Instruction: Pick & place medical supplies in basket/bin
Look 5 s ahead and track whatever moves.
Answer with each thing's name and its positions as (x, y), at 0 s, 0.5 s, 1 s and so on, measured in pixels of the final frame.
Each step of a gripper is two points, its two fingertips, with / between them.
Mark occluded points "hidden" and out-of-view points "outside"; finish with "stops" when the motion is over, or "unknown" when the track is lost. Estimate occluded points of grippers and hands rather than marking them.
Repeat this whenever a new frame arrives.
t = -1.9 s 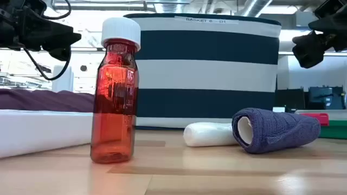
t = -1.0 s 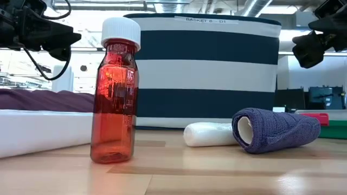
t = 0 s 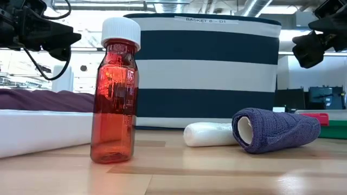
left gripper: (81, 37)/(73, 29) (81, 37)/(73, 29) (81, 37)/(73, 29) (81, 37)/(73, 29) (82, 37)/(74, 29) (83, 38)/(75, 30) (84, 40)/(77, 31) (84, 40)/(78, 30) (84, 39)/(78, 30) (85, 39)/(79, 30) (86, 40)/(81, 32)

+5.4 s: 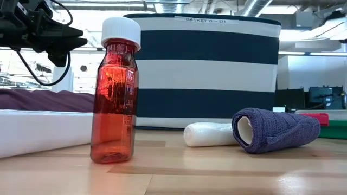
right gripper: outside outside outside outside (346, 70)/(337, 69) (346, 96)/(346, 93) (346, 109)/(346, 105) (346, 118)/(346, 114) (346, 120)/(346, 115) (344, 120)/(340, 116) (344, 120)/(340, 116)

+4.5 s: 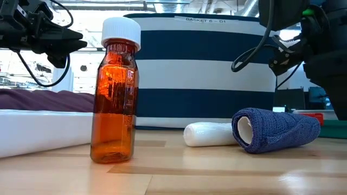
green box with red latches: (331, 125) (331, 125) (331, 124) (331, 124) (332, 123) (321, 102) (248, 38) (192, 0) hidden hidden (170, 52)
navy and white striped basket: (202, 73) (202, 73) (202, 73) (202, 73) (202, 73) (202, 73) (202, 73) (202, 73) (202, 73) (201, 77) (200, 84)
right gripper: (344, 120)/(340, 116) (344, 120)/(340, 116) (345, 122)/(342, 118) (346, 125)/(344, 119) (346, 127)/(346, 121) (332, 86)/(328, 82) outside outside outside (185, 57)/(180, 55) (177, 51)/(173, 48)

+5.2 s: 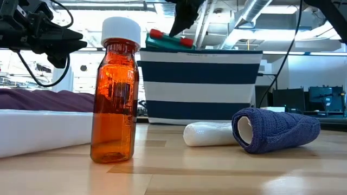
green box with red latches: (170, 52) (175, 47) (175, 47) hidden hidden hidden hidden hidden hidden hidden hidden
left gripper: (87, 44)/(83, 36) (87, 44)/(83, 36) (87, 44)/(83, 37) (88, 45)/(85, 38) (88, 45)/(85, 38) (88, 45)/(85, 38) (88, 44)/(85, 38) (88, 42)/(84, 35) (87, 36)/(82, 28) (79, 3)/(72, 0) (95, 11)/(87, 1)
right gripper: (173, 40)/(169, 37) (179, 33)/(174, 30) (181, 31)/(173, 28) (183, 24)/(177, 25) (183, 56)/(178, 55) (183, 71)/(178, 69) (179, 70)/(174, 68) (179, 61)/(172, 59) (184, 45)/(176, 43) outside outside

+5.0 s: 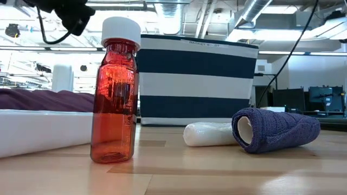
purple bandage roll: (275, 131) (275, 131) (275, 131) (275, 131) (277, 130) (282, 130) (277, 130) (282, 131) (291, 131) (284, 81) (259, 19)
left gripper: (95, 11)/(87, 1) (108, 26)/(99, 13) (118, 25)/(113, 15) (118, 15)/(111, 9) outside outside outside outside outside outside outside
right gripper: outside outside outside outside (301, 55)/(280, 62) (334, 107)/(306, 111) (319, 109)/(291, 114) (298, 115)/(267, 115) (318, 149)/(278, 140) (300, 95)/(271, 90) (268, 25)/(251, 24)

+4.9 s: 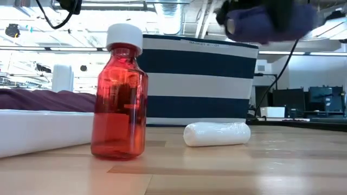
purple bandage roll: (271, 23) (213, 1) hidden hidden hidden hidden hidden hidden hidden hidden hidden
amber bottle with white cap: (121, 93) (117, 91) (116, 92) stops
right gripper: (280, 30)/(262, 30) (217, 4)/(206, 2) (209, 52)/(200, 51) (204, 77)/(194, 76) (204, 56)/(193, 54) (185, 32)/(180, 31) (152, 18)/(155, 19) (119, 5)/(130, 7) (102, 9)/(125, 16) (97, 25)/(131, 38) (100, 32)/(132, 47)

